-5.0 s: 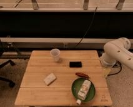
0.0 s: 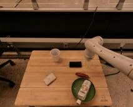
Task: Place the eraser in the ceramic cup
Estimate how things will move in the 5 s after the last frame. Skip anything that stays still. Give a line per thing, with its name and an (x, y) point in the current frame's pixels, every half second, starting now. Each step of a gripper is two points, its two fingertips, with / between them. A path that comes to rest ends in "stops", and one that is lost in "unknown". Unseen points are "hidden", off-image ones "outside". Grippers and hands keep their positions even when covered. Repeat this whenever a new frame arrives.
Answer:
robot's right gripper: (86, 69)/(83, 57) (86, 69)/(82, 57) (85, 69)/(81, 57) (85, 68)/(80, 57) (84, 68)/(79, 57) (84, 68)/(78, 58) (84, 68)/(77, 58) (83, 67)/(77, 58) (83, 67)/(76, 58) (83, 67)/(75, 58) (81, 69)/(73, 60)

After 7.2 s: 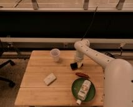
black rectangular eraser: (77, 66) (77, 66) (77, 66) (78, 66) (75, 63) (69, 59) (64, 56) (60, 52) (58, 50) (56, 48) (54, 49)
robot's right gripper: (76, 66)/(76, 66) (76, 67)/(76, 66) (77, 67)/(76, 66) (77, 67)/(76, 66) (75, 64)/(74, 64) (69, 61)/(68, 61) (64, 58)/(63, 58) (60, 54)/(60, 54) (58, 51)/(57, 51) (58, 52)/(51, 48) (59, 54)/(48, 48)

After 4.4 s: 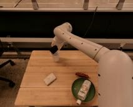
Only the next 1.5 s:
black rectangular eraser: (56, 48) (55, 49) (54, 51) (54, 52)
robot's right gripper: (58, 51)/(53, 48) (59, 54)/(48, 48) (60, 54)/(48, 48) (61, 54)/(50, 48)

